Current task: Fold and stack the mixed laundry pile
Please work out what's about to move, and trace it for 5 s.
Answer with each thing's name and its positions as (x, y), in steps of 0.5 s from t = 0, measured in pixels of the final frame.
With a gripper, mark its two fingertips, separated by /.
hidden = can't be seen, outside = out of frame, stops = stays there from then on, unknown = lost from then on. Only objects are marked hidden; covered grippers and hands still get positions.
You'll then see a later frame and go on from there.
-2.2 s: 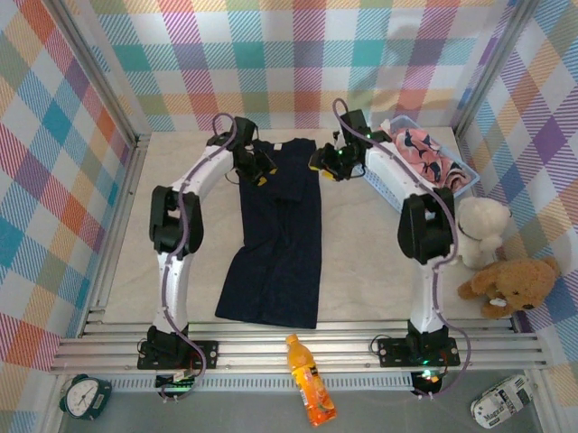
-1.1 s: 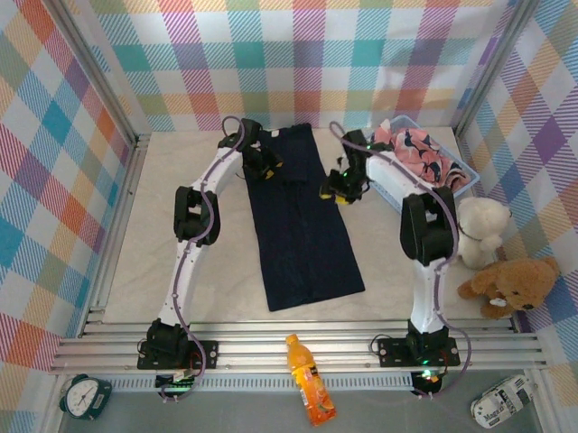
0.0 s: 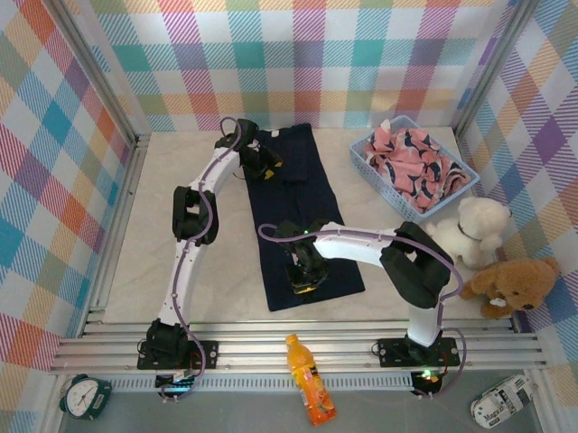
robot's left gripper: (271, 174)/(278, 166) (271, 174)/(278, 166) (271, 174)/(278, 166) (271, 174)/(278, 166) (271, 174)/(278, 166) (271, 174)/(283, 158) (260, 183)/(280, 165) (254, 251)/(280, 236) (273, 296)/(293, 284) (268, 309)/(280, 302) (269, 308)/(279, 302)
robot's right gripper: (301, 291)/(304, 290) (312, 292)/(314, 292) (300, 294)/(311, 292) (302, 294)/(306, 293) (309, 289)/(309, 289) (314, 297)/(325, 296) (327, 261)/(348, 263) (351, 274)/(368, 277) (354, 281)/(366, 284) (356, 284)/(361, 285) (355, 284)/(357, 284)

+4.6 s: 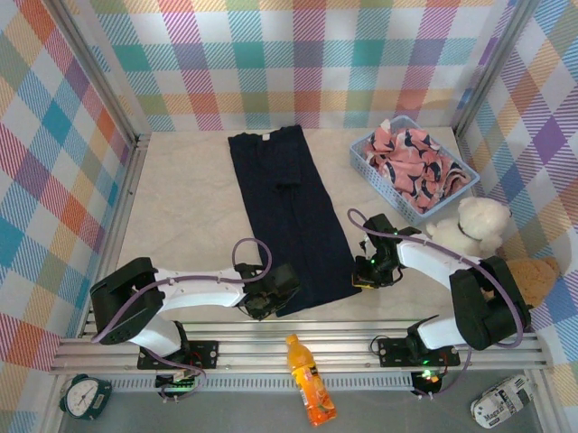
navy blue shirt: (296, 223) (296, 223) (295, 221) (290, 216) (282, 194) (280, 189) (280, 189) (280, 189) (280, 189) (280, 189) (282, 202)
robot's left gripper: (268, 309)/(278, 303) (269, 308)/(279, 302) (301, 295)/(301, 294) (274, 288)/(274, 288) (243, 225)/(243, 225) (237, 196)/(258, 174) (237, 245)/(259, 226) (246, 257)/(263, 245) (244, 256)/(263, 243) (252, 231)/(261, 225) (265, 259)/(273, 255)
robot's right gripper: (356, 284)/(360, 284) (355, 284)/(356, 284) (354, 284)/(355, 284) (351, 277)/(351, 277) (323, 205)/(324, 205) (314, 174)/(332, 183) (326, 214)/(338, 218) (323, 227)/(323, 227) (329, 231)/(334, 233) (319, 211)/(327, 213) (331, 238)/(332, 238)

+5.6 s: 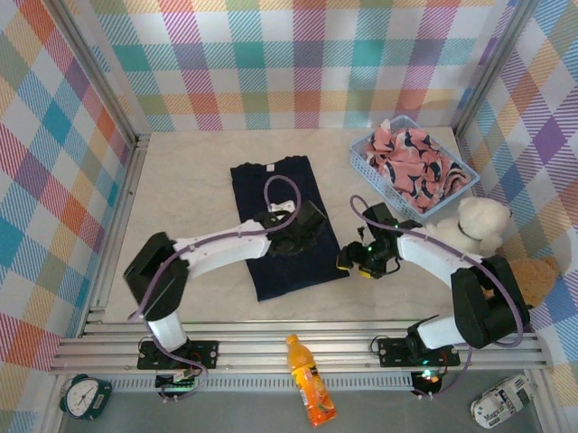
navy blue shirt: (287, 227) (289, 226) (289, 226) (289, 226) (285, 228) (285, 230) (285, 231) (285, 231) (287, 233) (287, 213) (288, 197)
robot's left gripper: (292, 241)/(305, 237) (298, 248)/(309, 244) (298, 248)/(308, 244) (298, 247)/(308, 244) (285, 249)/(308, 242) (234, 289)/(246, 277) (241, 297)/(249, 286) (248, 296)/(254, 289) (250, 298)/(250, 298) (244, 238)/(244, 238) (227, 173)/(247, 150)
robot's right gripper: (341, 266)/(358, 273) (339, 269)/(349, 275) (342, 260)/(351, 264) (342, 263)/(347, 265) (335, 267)/(336, 268) (335, 273)/(335, 274) (334, 277)/(335, 277) (334, 276)/(335, 276) (338, 280)/(338, 280) (328, 220)/(329, 220) (317, 134)/(338, 150)

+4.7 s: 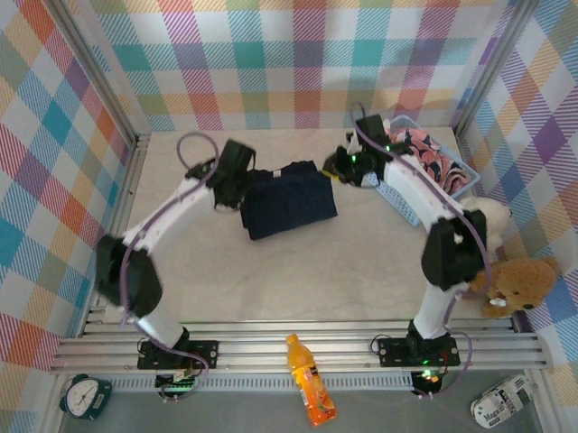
navy blue shirt: (287, 199) (288, 195) (288, 195) (275, 228) (266, 253) (278, 245) (299, 234) (299, 233) (305, 229) (321, 216) (321, 216)
robot's left gripper: (240, 193)/(243, 189) (240, 184)/(261, 166) (286, 198)/(304, 187) (278, 239)/(300, 232) (223, 266)/(251, 250) (236, 258)/(260, 241) (259, 218)/(285, 208) (259, 252)/(273, 248) (253, 254)/(268, 249) (255, 248)/(274, 242) (295, 217)/(305, 213)
robot's right gripper: (325, 171)/(329, 174) (321, 161)/(343, 174) (336, 209)/(361, 222) (339, 208)/(355, 217) (305, 214)/(313, 215) (312, 243)/(318, 243) (327, 231)/(341, 233) (327, 214)/(337, 216) (336, 198)/(337, 198) (350, 198)/(364, 201) (349, 237)/(362, 241)

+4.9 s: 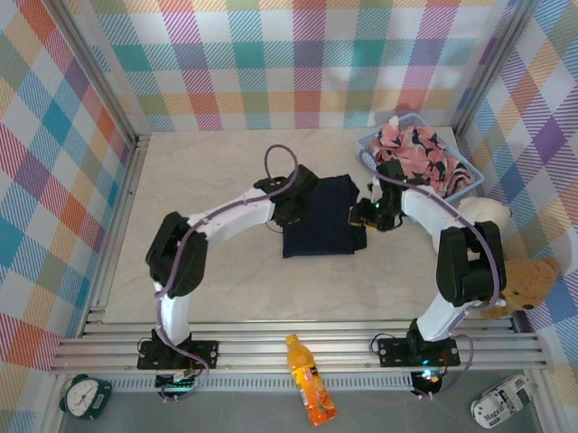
navy blue shirt: (321, 216) (321, 216) (316, 219) (314, 219) (313, 218) (314, 216) (311, 218) (302, 220) (245, 208) (207, 197) (191, 189)
pink patterned garment: (420, 161) (420, 161) (420, 161) (420, 161) (420, 161) (420, 161) (420, 161) (420, 161) (420, 161) (420, 162) (409, 147)
robot's left gripper: (290, 217)/(303, 212) (297, 222)/(306, 220) (294, 224)/(308, 219) (287, 227)/(309, 220) (292, 195)/(311, 186) (286, 200)/(304, 194) (283, 203)/(309, 196) (290, 231)/(316, 221) (227, 217)/(249, 202) (187, 211)/(206, 192) (178, 189)/(198, 167)
robot's right gripper: (352, 222)/(366, 226) (349, 244)/(352, 245) (357, 231)/(358, 231) (346, 241)/(355, 244) (344, 251)/(344, 251) (361, 230)/(361, 230) (363, 229)/(382, 235) (374, 179)/(404, 190) (384, 166)/(413, 178) (385, 160)/(410, 173) (394, 154)/(395, 154)

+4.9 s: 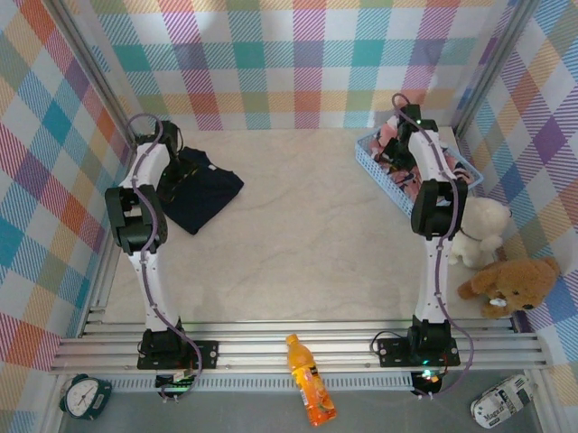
pink patterned garment: (419, 162) (371, 87) (321, 188) (318, 204) (311, 208) (305, 213) (300, 208) (286, 205) (275, 206) stops
robot's left gripper: (174, 196)/(192, 174) (232, 182)/(255, 161) (219, 217)/(242, 192) (250, 236)/(279, 221) (268, 217)/(268, 217) (265, 197)/(265, 197) (266, 193)/(267, 193) (224, 155)/(229, 148) (212, 200)/(236, 179) (216, 235)/(241, 216) (238, 225)/(238, 225)
robot's right gripper: (392, 164)/(392, 165) (409, 63)/(410, 63) (360, 172)/(376, 189) (350, 231)/(372, 245) (352, 251)/(354, 252) (323, 234)/(348, 239) (328, 247)/(329, 247) (359, 170)/(371, 170) (336, 207)/(358, 210) (314, 244)/(330, 245) (324, 240)/(324, 240)

